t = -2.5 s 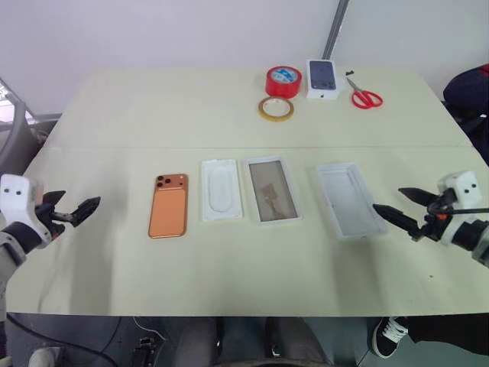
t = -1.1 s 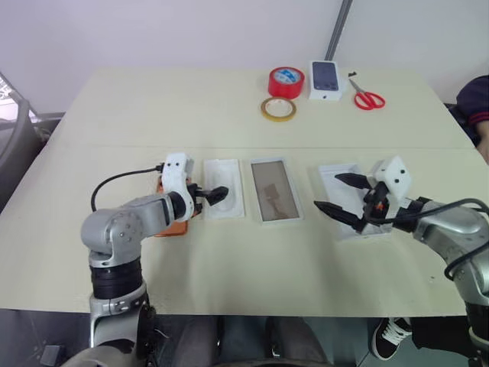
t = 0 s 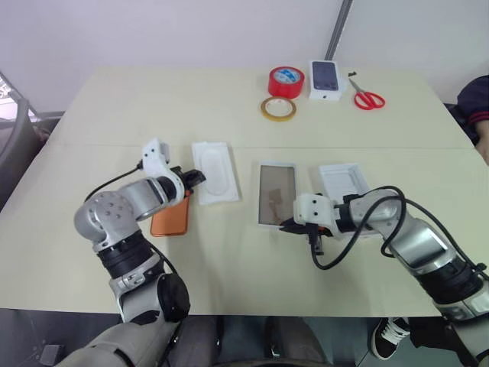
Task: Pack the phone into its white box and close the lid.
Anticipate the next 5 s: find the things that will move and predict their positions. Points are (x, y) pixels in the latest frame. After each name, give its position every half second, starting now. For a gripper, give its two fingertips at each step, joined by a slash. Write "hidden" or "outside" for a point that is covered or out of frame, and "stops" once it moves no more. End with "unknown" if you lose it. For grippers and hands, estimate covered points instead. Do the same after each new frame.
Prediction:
orange phone: (169, 206) (169, 206) (169, 206) (169, 206) (169, 206) (169, 206) (169, 206) (169, 206) (177, 203) (189, 200) (188, 199)
white moulded insert tray: (215, 172) (209, 151) (235, 176) (248, 195) (248, 200) (248, 206) stops
white box base with brown interior: (277, 194) (248, 207) (248, 198) (248, 198) (248, 202) (248, 207) stops
left gripper: (205, 177)/(202, 180) (196, 154)/(195, 159) (222, 176)/(222, 185) (238, 184)/(235, 191) (215, 186)/(219, 197) (187, 192)/(200, 208) (172, 196)/(185, 211) (171, 203)/(168, 211) (186, 204)/(180, 212) (202, 203)/(195, 212) (196, 199)/(191, 206)
right gripper: (280, 224)/(279, 229) (252, 239)/(251, 243) (268, 194)/(264, 223) (273, 186)/(268, 210) (260, 202)/(258, 212) (247, 221)/(246, 227) (229, 220)/(228, 224) (200, 202)/(200, 206) (195, 201)/(195, 205) (199, 203)/(199, 207) (198, 205)/(198, 209)

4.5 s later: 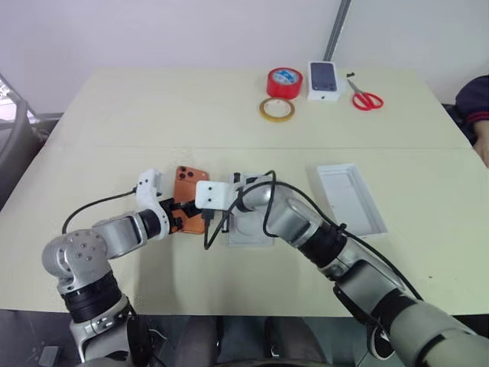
orange phone: (189, 200) (188, 199) (188, 202) (188, 205) (196, 196) (223, 191) (249, 206) (253, 209) (262, 208) (303, 219) (320, 226)
white moulded insert tray: (248, 208) (248, 208) (248, 208) (248, 208) (248, 208) (248, 208) (249, 208) (253, 209) (263, 209) (303, 220) (320, 227)
white box base with brown interior: (248, 209) (248, 209) (248, 209) (248, 209) (248, 209) (248, 209) (249, 210) (253, 210) (263, 210) (303, 220) (320, 228)
white box lid with orange phone picture: (351, 200) (351, 200) (351, 200) (351, 200) (351, 200) (351, 200) (351, 200) (351, 200) (351, 200) (358, 204) (363, 202)
left gripper: (202, 203)/(195, 212) (196, 199)/(191, 206) (189, 204)/(186, 209) (184, 211)/(182, 215) (186, 200)/(183, 205) (212, 194)/(208, 200) (224, 204)/(220, 210) (204, 202)/(200, 208) (237, 209)/(236, 213) (281, 222)/(280, 224) (289, 226)/(288, 228)
right gripper: (199, 203)/(199, 207) (198, 205)/(198, 209) (199, 206)/(199, 209) (203, 204)/(203, 208) (212, 196)/(212, 200) (266, 187)/(266, 190) (282, 189)/(282, 191) (282, 194)/(282, 197) (284, 208)/(284, 211) (323, 219)/(323, 222) (345, 220)/(342, 226)

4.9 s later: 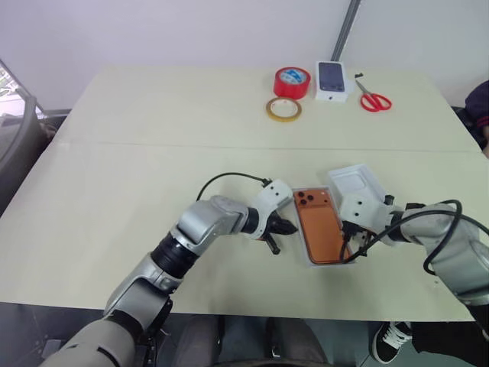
white box lid with orange phone picture: (364, 203) (359, 201) (363, 199) (325, 176) (273, 204) (289, 217) (299, 219) (303, 220) (311, 221) (319, 222) (321, 222)
left gripper: (298, 229)/(296, 231) (255, 213)/(254, 216) (250, 219)/(249, 221) (231, 202)/(229, 204) (237, 198)/(235, 200) (283, 204)/(282, 206) (285, 213)/(283, 215) (273, 222)/(271, 225) (285, 224)/(284, 226) (294, 227)/(292, 229) (295, 226)/(293, 229)
right gripper: (342, 225)/(342, 228) (361, 199)/(346, 217) (337, 188)/(338, 206) (312, 177)/(313, 182) (263, 201)/(265, 205) (296, 195)/(298, 198) (316, 198)/(317, 201) (328, 206)/(328, 209) (333, 211)/(333, 214) (340, 214)/(340, 217) (343, 217)/(343, 221)

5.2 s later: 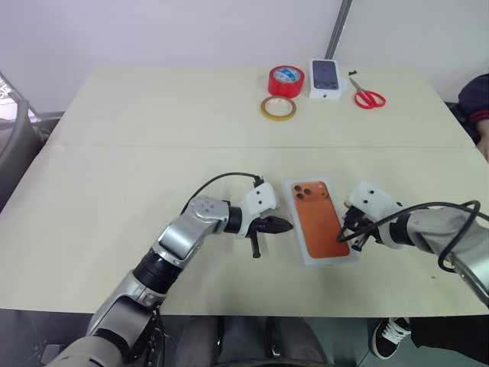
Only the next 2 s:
left gripper: (293, 226)/(292, 228) (294, 223)/(293, 226) (295, 222)/(294, 224) (299, 214)/(297, 216) (305, 205)/(303, 207)
right gripper: (342, 219)/(342, 222) (342, 220)/(342, 223) (343, 222)/(343, 225) (346, 233)/(346, 236) (340, 245)/(340, 248)

